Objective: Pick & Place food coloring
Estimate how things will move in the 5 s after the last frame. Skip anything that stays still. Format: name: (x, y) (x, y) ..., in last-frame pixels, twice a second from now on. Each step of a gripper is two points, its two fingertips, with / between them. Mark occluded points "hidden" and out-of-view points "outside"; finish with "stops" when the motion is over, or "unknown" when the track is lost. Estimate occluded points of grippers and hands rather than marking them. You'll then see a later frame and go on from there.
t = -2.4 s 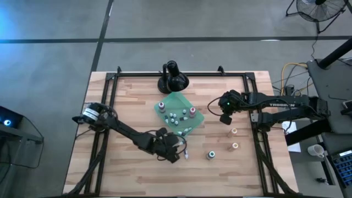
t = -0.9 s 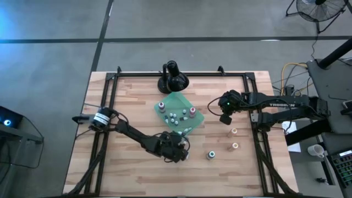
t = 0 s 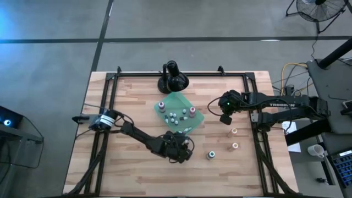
robot's left gripper: (186, 139)/(189, 142) (185, 139)/(188, 141) (185, 140)/(187, 143) (184, 142)/(187, 144) (185, 141)/(186, 143) (178, 146)/(178, 147) (152, 163)/(153, 164) (133, 169)/(134, 170) (131, 165)/(132, 166) (133, 163)/(136, 166) (147, 155)/(149, 157)

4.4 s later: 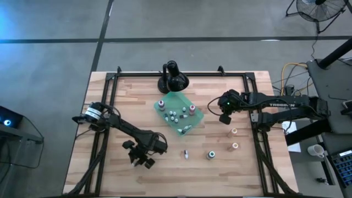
robot's left gripper: (133, 164)/(136, 166) (141, 158)/(143, 161) (172, 152)/(170, 156) (185, 145)/(183, 148) (190, 155)/(188, 157) (188, 155)/(186, 158) (186, 152)/(184, 155) (186, 152)/(184, 155) (179, 152)/(178, 154) (168, 151)/(168, 154) (172, 147)/(173, 150)

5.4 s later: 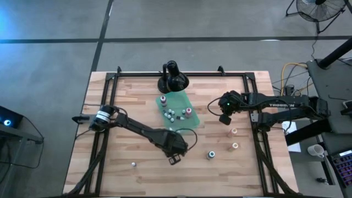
small red food coloring bottle: hidden hidden hidden hidden hidden hidden hidden (180, 176) (184, 185) stops
robot's left gripper: (171, 148)/(172, 151) (167, 150)/(169, 152) (171, 147)/(173, 149) (169, 150)/(171, 152) (165, 152)/(167, 154) (166, 152)/(168, 154) (169, 148)/(170, 149) (165, 139)/(165, 139) (168, 140)/(168, 140) (180, 162)/(180, 162) (185, 178)/(185, 179)

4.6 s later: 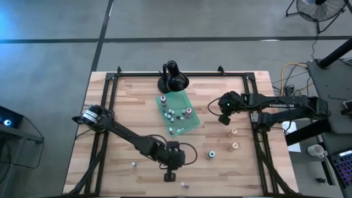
small red food coloring bottle: (185, 185) (186, 184) (187, 184) hidden hidden (184, 185) (184, 185) (184, 185) (184, 185) (182, 178) (182, 172)
robot's left gripper: (181, 166)/(181, 166) (186, 179)/(185, 182) (191, 181)/(190, 187) (190, 186)/(187, 192) (187, 182)/(183, 187) (185, 176)/(182, 181) (188, 178)/(184, 183) (190, 183)/(186, 188) (189, 186)/(185, 190) (184, 177)/(181, 181) (181, 169)/(181, 173)

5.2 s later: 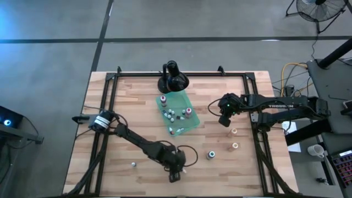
robot's left gripper: (179, 165)/(180, 169) (174, 163)/(175, 167) (178, 163)/(179, 168) (181, 165)/(181, 170) (181, 166)/(180, 171) (182, 164)/(182, 169) (181, 165)/(181, 167) (156, 149)/(157, 150) (136, 148)/(137, 149) (140, 143)/(141, 145) (144, 137)/(144, 138)

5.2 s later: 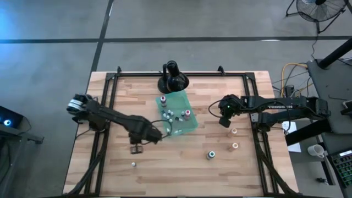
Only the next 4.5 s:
robot's left gripper: (137, 137)/(137, 138) (107, 138)/(107, 140) (113, 147)/(113, 149) (114, 150)/(114, 151) (119, 150)/(120, 153) (124, 146)/(125, 149) (133, 136)/(136, 138) (134, 128)/(137, 127) (138, 113)/(141, 112) (138, 113)/(141, 113)
robot's right gripper: (220, 113)/(220, 112) (220, 113)/(221, 112) (221, 113)/(221, 112) (221, 113)/(221, 112) (221, 113)/(221, 112) (221, 113)/(221, 112) (221, 113)/(221, 112) (221, 113)/(221, 112) (212, 104)/(212, 103) (203, 93)/(204, 93)

